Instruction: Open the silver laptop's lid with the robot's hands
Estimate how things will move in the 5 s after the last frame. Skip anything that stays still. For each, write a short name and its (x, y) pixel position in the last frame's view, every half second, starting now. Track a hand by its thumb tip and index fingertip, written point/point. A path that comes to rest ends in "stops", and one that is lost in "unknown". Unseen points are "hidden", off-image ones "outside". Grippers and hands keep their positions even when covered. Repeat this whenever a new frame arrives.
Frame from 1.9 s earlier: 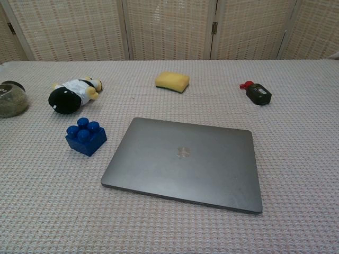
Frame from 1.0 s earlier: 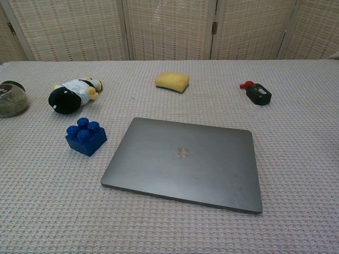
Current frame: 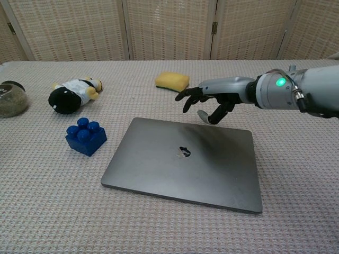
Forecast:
silver laptop: (186, 162) (184, 165) (177, 175) (176, 177) (176, 177) (176, 177) (176, 177) (176, 176) (174, 169) (169, 158) (162, 147)
right robot hand: (199, 111)/(184, 112) (176, 125)/(167, 123) (159, 135)/(148, 133) (165, 131)/(144, 117) (211, 197)/(161, 152) (199, 223)/(146, 180) (189, 225)/(138, 186) (186, 223)/(136, 184) (181, 212)/(137, 182) (173, 184)/(132, 161) (158, 142)/(119, 122)

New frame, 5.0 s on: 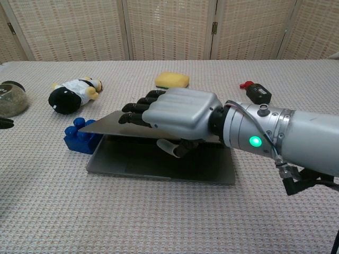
silver laptop: (162, 147) (160, 143) (158, 143) (158, 142) (158, 141) (160, 132) (166, 113) (168, 107) stops
left robot hand: (0, 177)/(13, 125) (49, 187)/(87, 142) (99, 187)/(132, 150) (113, 196)/(147, 168) (114, 195)/(148, 168) (114, 195)/(148, 167) (114, 197)/(148, 168) (115, 197)/(149, 169) (114, 195)/(149, 165) (81, 145)/(111, 108) (0, 108)/(8, 61)
right robot hand: (158, 142)/(119, 122) (156, 129)/(119, 110) (153, 131)/(116, 112) (153, 133)/(117, 115) (159, 130)/(124, 111) (169, 107)/(138, 88) (186, 66)/(161, 45) (203, 46)/(184, 26) (201, 34)/(183, 14) (251, 20)/(233, 0) outside

